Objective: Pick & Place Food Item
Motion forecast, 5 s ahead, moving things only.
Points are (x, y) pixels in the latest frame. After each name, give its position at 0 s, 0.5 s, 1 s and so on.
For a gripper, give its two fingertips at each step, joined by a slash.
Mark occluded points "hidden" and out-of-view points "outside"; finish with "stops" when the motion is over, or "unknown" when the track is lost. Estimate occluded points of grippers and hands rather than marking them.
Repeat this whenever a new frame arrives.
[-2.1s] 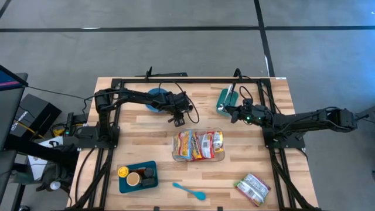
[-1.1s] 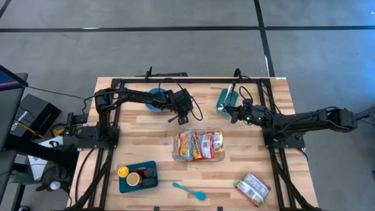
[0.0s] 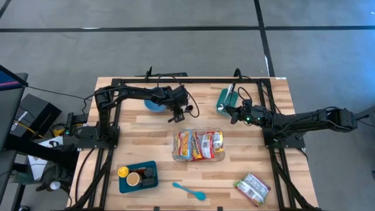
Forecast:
dark wooden spoon: (180, 114) (180, 114) (180, 114) (180, 114) (180, 114) (180, 114) (181, 114) (182, 114) (181, 111) (183, 102) (185, 100)
robot's left gripper: (180, 109)/(181, 112) (179, 112)/(180, 115) (180, 110)/(182, 114) (180, 111)/(182, 114) (180, 113)/(181, 117) (180, 113)/(181, 116) (181, 114)/(181, 115) (181, 114)/(181, 114) (180, 112)/(180, 112) (182, 101)/(182, 101) (185, 98)/(185, 98)

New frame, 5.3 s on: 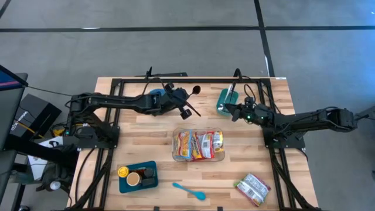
dark wooden spoon: (187, 98) (192, 98) (193, 95) (192, 95) (191, 94) (190, 95) (190, 95) (190, 96) (190, 96) (190, 96) (193, 92)
robot's left gripper: (188, 96)/(188, 96) (194, 96)/(194, 96) (196, 93)/(196, 93) (195, 93)/(195, 93) (193, 93)/(193, 93) (193, 93)/(193, 94) (193, 93)/(193, 94) (193, 93)/(193, 94) (193, 93)/(193, 94) stops
robot's right gripper: (225, 104)/(225, 104) (225, 101)/(226, 101) (223, 93)/(224, 92) (218, 91)/(221, 89) (206, 91)/(210, 88) (202, 91)/(206, 88) (203, 92)/(206, 90) (204, 91)/(206, 91) (200, 94)/(201, 94) stops

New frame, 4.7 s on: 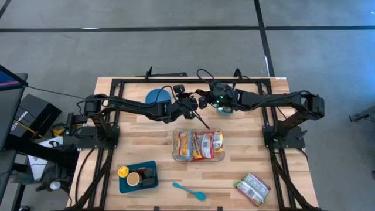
dark wooden spoon: (190, 96) (195, 90) (214, 86) (221, 89) (217, 93) (219, 93) stops
robot's left gripper: (192, 93)/(193, 95) (188, 93)/(189, 96) (187, 94)/(189, 97) (186, 94)/(188, 97) (189, 99)/(191, 102) (199, 102)/(200, 105) (208, 103)/(209, 106) (213, 100)/(213, 103) (214, 96)/(214, 99) (213, 92)/(214, 95) (212, 90)/(213, 92)
robot's right gripper: (201, 93)/(201, 93) (205, 89)/(205, 89) (222, 86)/(222, 86) (226, 91)/(226, 91) (226, 96)/(226, 96) (229, 97)/(229, 97) stops

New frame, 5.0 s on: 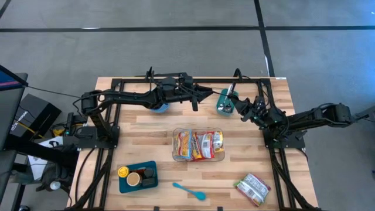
dark wooden spoon: (221, 94) (221, 94) (221, 94) (221, 94) (220, 92) (217, 92) (205, 97) (202, 100) (205, 103) (207, 107) (208, 108)
robot's left gripper: (212, 90)/(213, 92) (212, 90)/(213, 92) (213, 91)/(213, 91) (213, 91)/(213, 91) (211, 88)/(211, 89) (210, 88)/(210, 88) (200, 92)/(200, 92) (199, 95)/(199, 95) (201, 101)/(201, 101) (204, 104)/(204, 104) (205, 105)/(205, 105)
robot's right gripper: (231, 98)/(231, 98) (231, 98)/(231, 98) (230, 98)/(230, 98) (229, 100)/(230, 99) (227, 103)/(227, 102) (224, 107)/(225, 105) (224, 108)/(225, 106) (221, 106)/(222, 104) (214, 106)/(215, 103) (211, 108)/(212, 104) (207, 109)/(208, 105)

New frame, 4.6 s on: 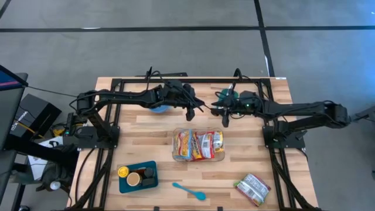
dark wooden spoon: (207, 107) (208, 108) (209, 108) (209, 108) (208, 108) (208, 108) (208, 108) (209, 107) (211, 107) (216, 104) (221, 99)
robot's right gripper: (210, 108)/(211, 104) (207, 109)/(208, 105) (206, 110)/(207, 106) (201, 108)/(202, 106) (203, 108)/(204, 105) (203, 107)/(203, 106) (203, 107)/(203, 106) (204, 107)/(204, 107) (207, 105)/(207, 105) (210, 101)/(210, 101) (220, 93)/(220, 93)

